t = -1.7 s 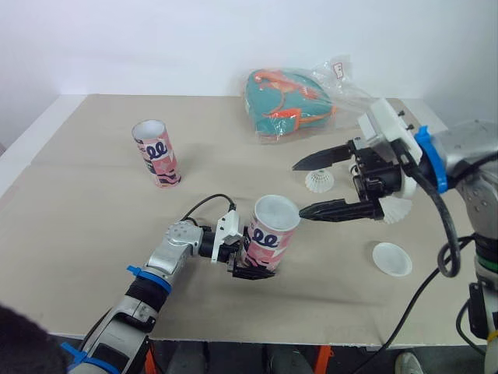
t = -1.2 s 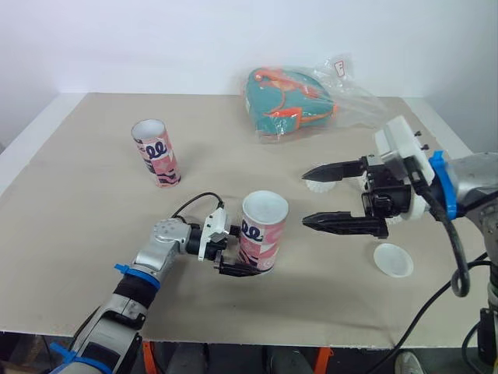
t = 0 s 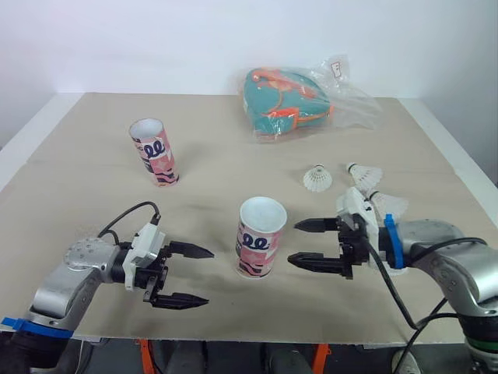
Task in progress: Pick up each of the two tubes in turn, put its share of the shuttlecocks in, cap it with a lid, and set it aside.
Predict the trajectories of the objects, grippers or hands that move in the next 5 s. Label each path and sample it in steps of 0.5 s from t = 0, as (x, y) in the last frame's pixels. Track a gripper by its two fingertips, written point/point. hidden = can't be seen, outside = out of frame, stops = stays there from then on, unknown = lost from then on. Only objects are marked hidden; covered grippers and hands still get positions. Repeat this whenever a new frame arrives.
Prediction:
pink patterned tube: (260, 238) (253, 237) (257, 237) (255, 235) (262, 224) (334, 175) (434, 145) (477, 182) (469, 203) stops
white round lid: (263, 214) (254, 214) (259, 214) (256, 211) (264, 201) (349, 145) (431, 95) hidden (496, 174) stops
left gripper: (209, 302)/(215, 256) (213, 282)/(214, 240) (221, 273)/(221, 233) (227, 269)/(226, 229) (227, 273)/(228, 232) (238, 276)/(238, 235) (264, 261)/(261, 223) (291, 237)/(282, 202) (295, 234)/(287, 199) (296, 231)/(288, 196) (296, 230)/(288, 195)
right gripper: (287, 259)/(293, 226) (269, 261)/(276, 229) (257, 266)/(266, 233) (252, 262)/(261, 234) (258, 247)/(266, 226) (319, 196)/(329, 183) (414, 163)/(423, 155) (461, 193)/(470, 184) (450, 214)/(461, 204) (439, 221)/(459, 208) (423, 237)/(455, 228)

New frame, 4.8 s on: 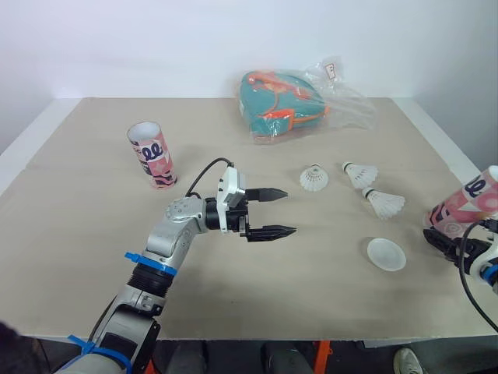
pink patterned tube: (155, 153) (155, 153) (155, 153) (156, 153) (157, 152) (157, 152) (158, 150) (159, 148) (186, 159) (195, 186) (189, 205)
left gripper: (296, 229)/(288, 194) (295, 231)/(287, 196) (268, 232)/(256, 203) (232, 212)/(214, 192) (197, 191)/(171, 180) (178, 176)/(148, 170) (183, 166)/(152, 161) (182, 163)/(153, 158) (204, 185)/(187, 168) (201, 219)/(198, 195) (184, 238)/(190, 215)
right gripper: (423, 231)/(458, 214) (422, 246)/(452, 249) (426, 238)/(454, 228) (360, 230)/(384, 214) (294, 222)/(313, 199) (260, 214)/(278, 188) (270, 211)/(292, 185) (274, 211)/(295, 186) (283, 203)/(309, 187) (291, 190)/(319, 180) (296, 178)/(322, 173)

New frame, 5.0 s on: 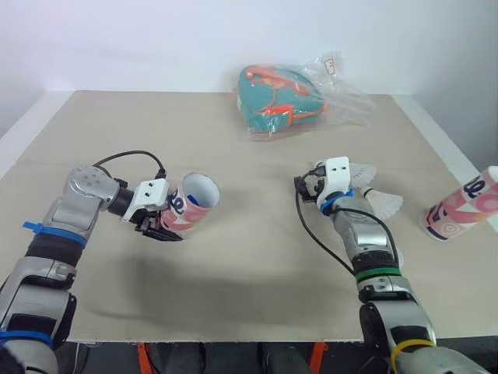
pink patterned tube: (467, 205) (467, 205) (467, 205) (473, 210) (474, 211) (479, 216) stops
pink patterned tube: (189, 205) (188, 210) (190, 217) (193, 217) (194, 218) (196, 220) (197, 223) stops
white round lid: (386, 256) (386, 256) (388, 257) (390, 258) (392, 259) (396, 261) stops
white shuttlecock: (319, 175) (321, 173) (272, 175) (235, 188) (209, 205) hidden hidden hidden hidden hidden hidden
white shuttlecock: (384, 203) (384, 203) (384, 203) hidden hidden (395, 207) (395, 207) (395, 207) (395, 207) (393, 206) (358, 198)
left gripper: (184, 238)/(190, 215) (182, 244)/(189, 221) (181, 251)/(188, 227) (184, 252)/(192, 228) (186, 252)/(193, 228) (188, 256)/(195, 231) (188, 258)/(195, 233) stops
right gripper: (296, 178)/(322, 173) (310, 178)/(317, 174) (262, 185)/(269, 180) (230, 203)/(235, 192) (228, 215)/(233, 186) (307, 197)/(323, 170) (353, 209)/(374, 194) (387, 217)/(413, 212) (371, 213)/(399, 211) (371, 213)/(394, 212) (348, 209)/(357, 206)

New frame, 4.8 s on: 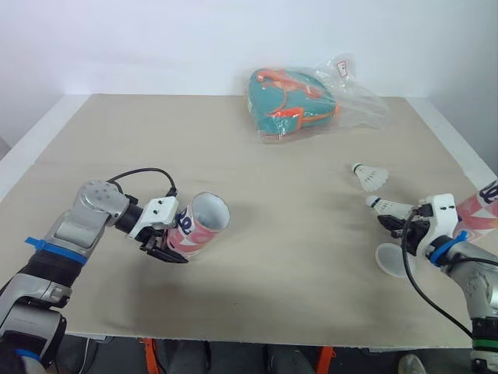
pink patterned tube: (479, 216) (479, 216) (482, 217) (483, 218) (483, 218) (483, 218) (483, 218) (483, 218) (483, 218) (489, 223) (489, 223)
white shuttlecock: (391, 209) (308, 182) (258, 193) (226, 203) (214, 211) (211, 213) (211, 213) (211, 213) (211, 213) (214, 213) hidden
white shuttlecock: (370, 177) (370, 177) hidden hidden hidden hidden hidden (380, 175) (369, 164) (263, 185) (230, 202)
right gripper: (377, 217)/(387, 214) (303, 196)/(310, 192) (258, 207)/(263, 200) (236, 218)/(234, 188) (273, 198)/(281, 160) (314, 180)/(330, 154) (340, 180)/(353, 165) (366, 179)/(375, 175) (359, 169)/(366, 165) (260, 201)/(265, 195) (233, 215)/(236, 207)

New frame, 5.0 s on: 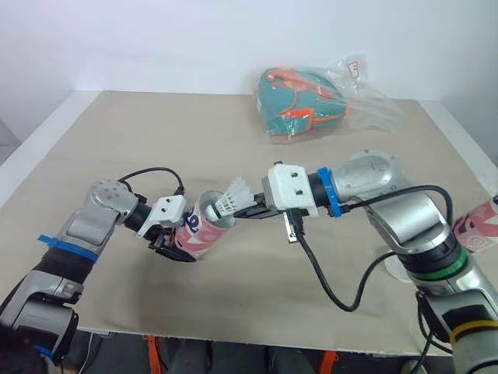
pink patterned tube: (489, 223) (489, 223) (489, 223) (489, 223) (489, 223) (489, 223) (489, 223) (481, 213) hidden hidden hidden
pink patterned tube: (204, 224) (204, 224) (205, 224) (205, 224) (204, 224) (206, 224) (239, 219) (261, 228) (260, 231) stops
white round lid: (404, 265) (404, 265) (404, 265) hidden hidden (405, 267) (405, 267) (398, 259) (391, 258) (384, 256) (364, 246)
white shuttlecock: (230, 202) (216, 211) (217, 211) (216, 213) (214, 212) (216, 211) (241, 201) (262, 213) (262, 216) (262, 219) (263, 220)
left gripper: (196, 260)/(203, 235) (196, 260)/(203, 235) (197, 260)/(204, 235) (197, 260)/(204, 235) (196, 261)/(203, 235) (200, 261)/(205, 235) (247, 260)/(246, 231) (273, 266)/(268, 235) (271, 267)/(266, 237) (268, 268)/(265, 239) (267, 270)/(265, 240)
right gripper: (233, 215)/(236, 207) (235, 209)/(230, 161) (231, 210)/(230, 206) (211, 224)/(208, 220) (205, 219)/(202, 214) (240, 180)/(238, 175) (345, 214)/(346, 196) (395, 251)/(400, 225) (388, 249)/(392, 231) (381, 246)/(383, 236) (359, 235)/(360, 230)

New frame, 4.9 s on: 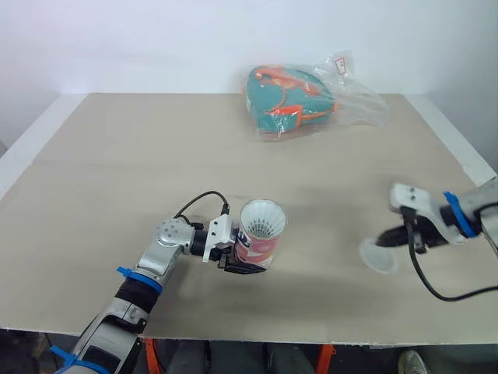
white round lid: (379, 256) (303, 208) (275, 206) (269, 211) (268, 213) (266, 210) (265, 207) (265, 204) (268, 208) (272, 213) (274, 216)
right gripper: (376, 245)/(377, 241) (294, 194)/(295, 187) (261, 193)/(261, 187) (257, 196)/(255, 190) (255, 198)/(254, 192) (253, 196)/(251, 190) (252, 192)/(250, 186) (252, 189)/(250, 183) (256, 194)/(253, 187) (259, 199)/(257, 192) (263, 205)/(259, 196)

